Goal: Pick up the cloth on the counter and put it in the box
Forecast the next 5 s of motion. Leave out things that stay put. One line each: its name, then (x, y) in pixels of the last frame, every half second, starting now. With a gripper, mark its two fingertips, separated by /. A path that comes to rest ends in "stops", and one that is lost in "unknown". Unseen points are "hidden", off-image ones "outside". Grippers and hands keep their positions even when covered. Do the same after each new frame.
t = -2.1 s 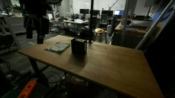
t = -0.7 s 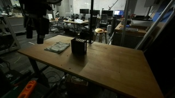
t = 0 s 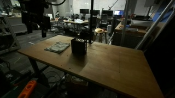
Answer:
gripper: (44, 38)/(31, 34) (47, 34)/(33, 33) (45, 35)/(31, 35) (45, 36)/(32, 37) (51, 33)/(40, 34) (56, 32)/(46, 33) (62, 33)/(53, 34) (63, 39)/(55, 40) (63, 43)/(55, 44) (63, 47)/(55, 47) (61, 48)/(54, 48)

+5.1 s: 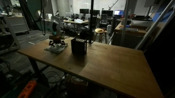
gray cloth: (56, 48) (56, 48) (58, 47) (60, 45) (63, 44) (68, 39) (73, 35) (77, 33) (78, 39) (78, 42) (77, 42)
gripper: (61, 49)/(54, 49) (58, 50)/(56, 50) (57, 51)/(56, 51) (59, 48)/(59, 48) (63, 42)/(63, 42) (70, 33)/(69, 33) (77, 27)/(77, 27) (78, 32)/(78, 32) (80, 38)/(80, 38) (79, 43)/(79, 43) (78, 42)/(77, 42)

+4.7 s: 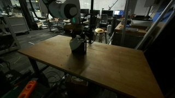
gray cloth: (78, 42) (76, 41) (75, 41) (76, 41) (76, 42) (75, 41) (72, 40) (70, 40) (70, 40) stops
black perforated box: (79, 46) (78, 46) (77, 46) (77, 46) (77, 46) (76, 45) (74, 45) (73, 45) stops
gripper: (79, 42)/(78, 42) (77, 41)/(76, 41) (76, 42)/(76, 41) (78, 40)/(78, 40) (79, 41)/(78, 41) (76, 42)/(76, 42) (73, 41)/(73, 41) (71, 40)/(71, 39) (71, 41)/(71, 41) (70, 42)/(70, 42) (70, 43)/(70, 43)

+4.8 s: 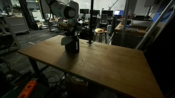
black perforated box: (72, 45) (72, 45) (72, 45) (71, 46) (70, 46) stops
gripper: (70, 43)/(70, 43) (70, 44)/(70, 43) (70, 44)/(70, 43) (72, 45)/(68, 43) (71, 45)/(66, 43) (69, 41)/(65, 39) (66, 37)/(66, 37) (66, 36)/(66, 36) (67, 36)/(67, 36) (65, 36)/(65, 36) (65, 38)/(64, 38)

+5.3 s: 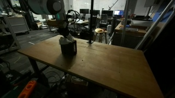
gray cloth: (67, 42) (67, 43) (67, 45) (66, 46) stops
gripper: (66, 39)/(66, 39) (69, 41)/(68, 41) (69, 46)/(68, 46) (68, 49)/(67, 49) (67, 49)/(67, 48) (67, 39)/(67, 39) (66, 35)/(66, 35) (65, 38)/(64, 38) (64, 38)/(60, 38) (63, 36)/(53, 38) (61, 35)/(50, 38)

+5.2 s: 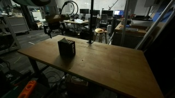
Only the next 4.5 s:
gripper: (62, 35)/(51, 38) (69, 37)/(59, 40) (71, 38)/(62, 41) (69, 39)/(63, 42) (67, 41)/(66, 42) (66, 42)/(65, 42) (65, 42)/(64, 42) (65, 41)/(65, 41) (67, 41)/(66, 41) (67, 43)/(66, 43)

